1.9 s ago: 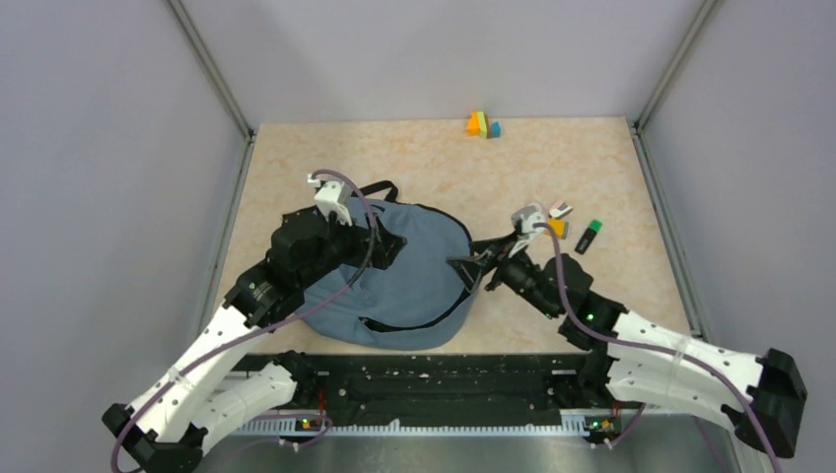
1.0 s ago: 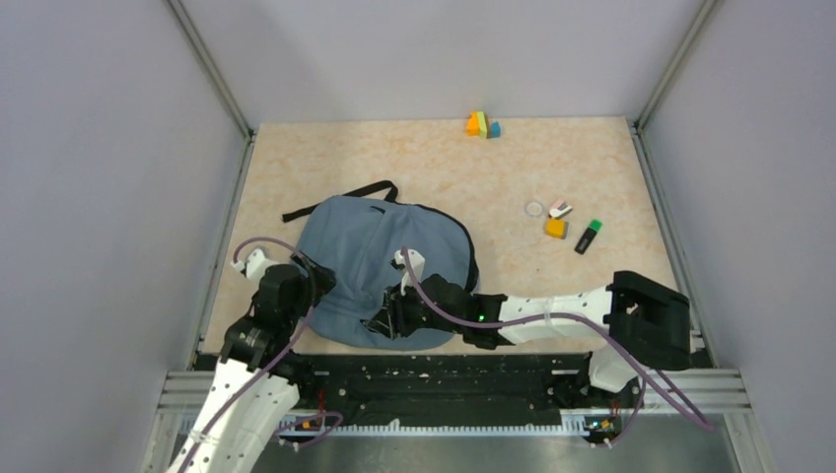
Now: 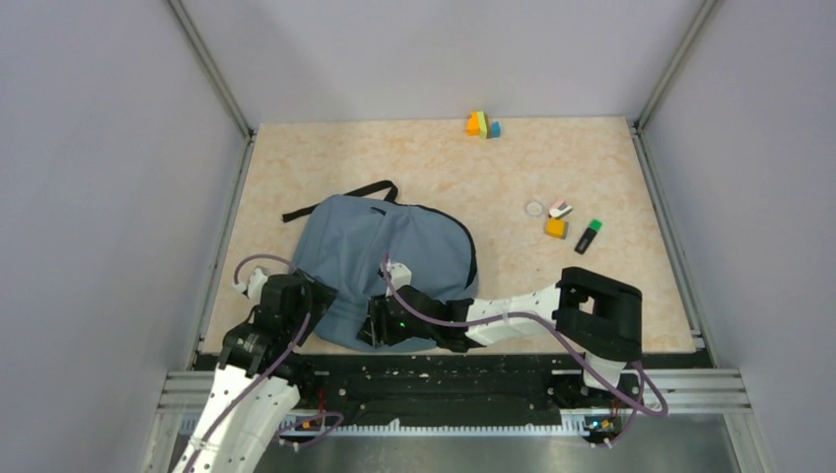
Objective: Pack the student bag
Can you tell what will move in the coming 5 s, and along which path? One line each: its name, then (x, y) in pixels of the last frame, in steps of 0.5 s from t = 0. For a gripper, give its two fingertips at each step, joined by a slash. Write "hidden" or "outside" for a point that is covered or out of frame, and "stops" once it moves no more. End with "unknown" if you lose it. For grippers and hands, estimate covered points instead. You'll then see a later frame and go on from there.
robot's left gripper: (313, 322)/(334, 292) (327, 314)/(339, 297) (338, 303)/(338, 303) (334, 284)/(334, 284) (331, 277)/(331, 277) (330, 274)/(330, 274) (329, 274)/(329, 274) (329, 273)/(329, 273) (327, 269)/(327, 269) (324, 268)/(324, 268) (320, 251)/(320, 251)
robot's right gripper: (358, 334)/(371, 330) (359, 320)/(372, 316) (371, 315)/(371, 315) (403, 303)/(403, 303) (384, 311)/(387, 310) (364, 312)/(371, 307) (358, 309)/(368, 297) (362, 301)/(363, 300) (378, 303)/(378, 303) (380, 308)/(380, 308) (391, 319)/(391, 319)

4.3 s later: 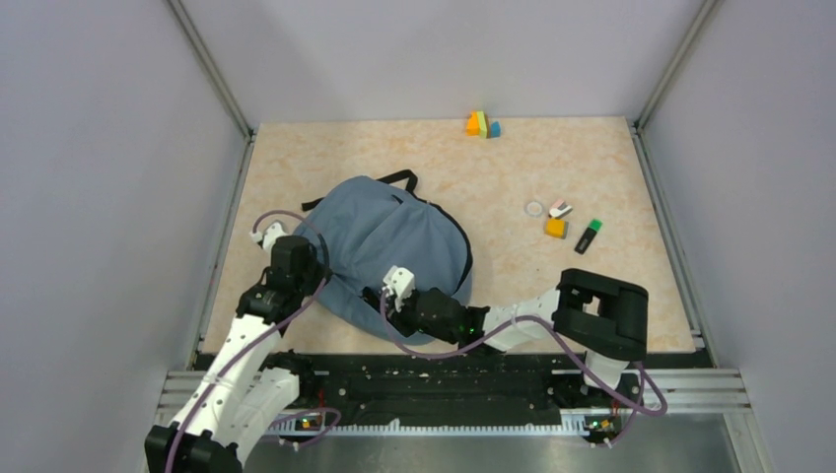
robot's left gripper: (326, 269)/(326, 269) (322, 258)/(322, 258) (308, 255)/(321, 248) (311, 280)/(331, 266) (318, 295)/(339, 279) (326, 288)/(337, 279) (331, 278)/(331, 278) (322, 266)/(322, 266) (312, 254)/(312, 254) (308, 237)/(308, 237) (307, 219)/(315, 213)
robot's right gripper: (379, 308)/(379, 308) (388, 318)/(388, 318) (382, 316)/(383, 314) (362, 321)/(367, 307) (350, 311)/(353, 303) (356, 308)/(356, 308) (361, 314)/(361, 314) (367, 321)/(367, 321) (372, 322)/(372, 322) (381, 333)/(381, 333) (380, 329)/(380, 329)

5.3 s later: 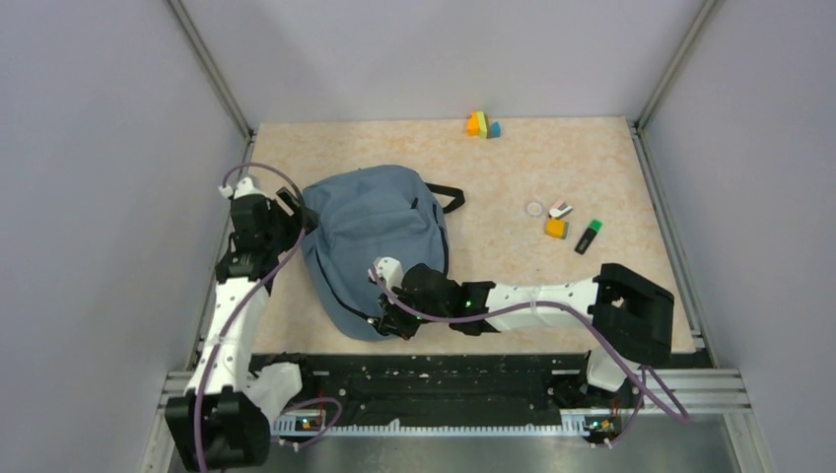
blue-grey backpack: (375, 250) (374, 250) (374, 248) (374, 246) (378, 240) (384, 222) (389, 205) stops
robot's left gripper: (292, 232)/(315, 214) (305, 292)/(326, 273) (329, 307)/(340, 295) (337, 285)/(338, 285) (335, 261)/(335, 261) (343, 232)/(343, 231) (306, 215)/(328, 201) (312, 260)/(333, 243) (324, 251)/(328, 246) stops
robot's right gripper: (379, 327)/(379, 327) (373, 323)/(373, 323) (373, 323)/(373, 323) (383, 317)/(383, 317) (391, 309)/(391, 309) (392, 301)/(392, 301) (385, 312)/(385, 312) (355, 284)/(361, 276) (350, 274)/(358, 264) (346, 274)/(351, 266) (354, 270)/(354, 270)

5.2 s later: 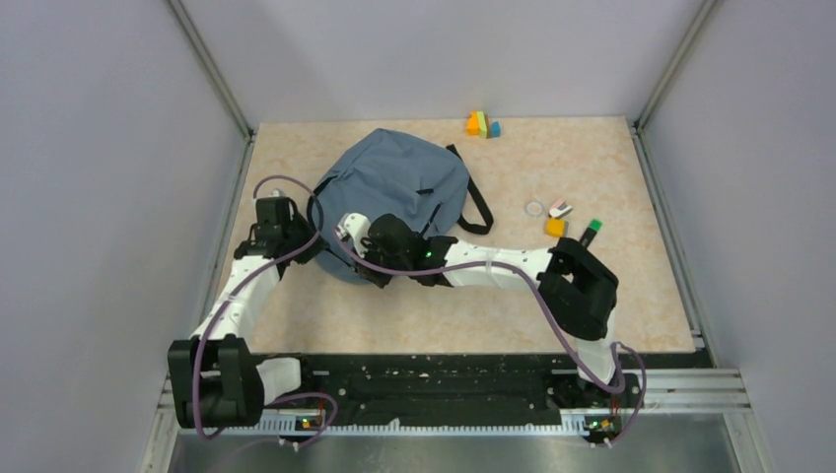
blue-grey backpack: (389, 205) (387, 204) (385, 203) (385, 204) (385, 205) (385, 205) (385, 205) (382, 207) (377, 209) stops
robot's left gripper: (325, 245)/(326, 244) (317, 237)/(318, 237) (307, 229)/(308, 229) (303, 266)/(325, 245) (331, 275)/(351, 254) (356, 275)/(370, 261) (361, 262)/(361, 261) (349, 262)/(349, 261) (325, 257)/(326, 257) (295, 265)/(318, 247) (285, 254)/(316, 233)
robot's right gripper: (360, 276)/(360, 276) (377, 278)/(377, 278) (397, 261)/(397, 261) (393, 266)/(393, 266) (390, 273)/(390, 273) (389, 275)/(389, 275) (392, 271)/(392, 271) (399, 261)/(399, 261) (415, 239)/(415, 239) (423, 225)/(449, 209) (462, 195)/(490, 187)

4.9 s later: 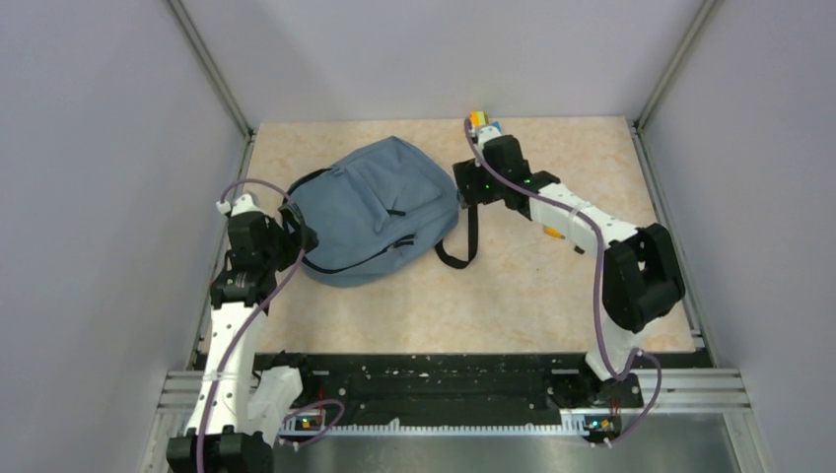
blue-grey backpack: (372, 212) (372, 212) (374, 213) (392, 238) (398, 247) stops
robot's left gripper: (282, 254)/(313, 233) (293, 252)/(324, 234) (308, 259)/(337, 242) (328, 259)/(358, 249) (336, 234)/(368, 229) (315, 229)/(351, 227) stops
robot's right gripper: (459, 197)/(487, 187) (448, 193)/(467, 188) (451, 220)/(451, 220) (439, 289)/(439, 289) (433, 260)/(451, 247) (381, 282)/(395, 270) (380, 273)/(395, 261) (382, 270)/(397, 258) (384, 262)/(397, 250) (382, 269)/(389, 264) (387, 271)/(393, 266)

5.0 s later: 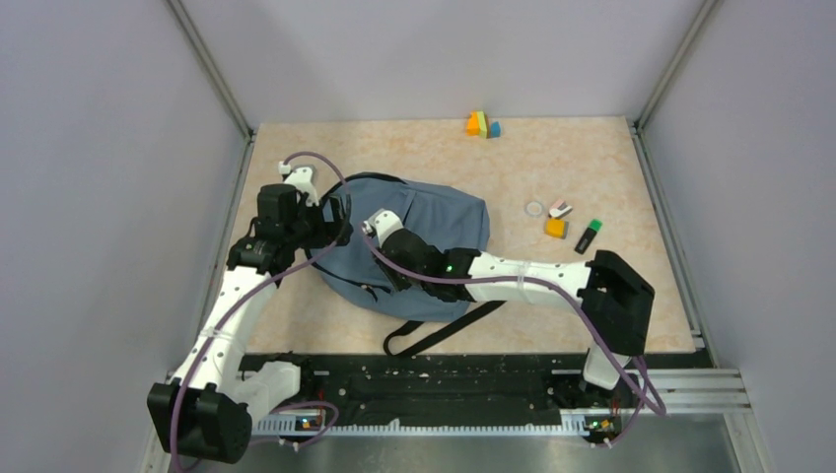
robot's left gripper: (315, 230)/(351, 228) (343, 255)/(375, 253) (361, 259)/(390, 263) (384, 262)/(384, 262) (385, 263)/(385, 263) (382, 268)/(382, 269) (374, 267)/(389, 269) (377, 235)/(408, 235) (373, 234)/(400, 235) (378, 232)/(385, 232) (368, 237)/(368, 237)
robot's right gripper: (387, 271)/(393, 266) (391, 267)/(391, 267) (395, 257)/(395, 257) (396, 253)/(396, 253) (414, 227)/(414, 227) (428, 191)/(428, 191) (421, 186)/(426, 183) (434, 189)/(459, 180) (427, 224)/(452, 215) (412, 239)/(433, 229) (424, 213)/(424, 213)

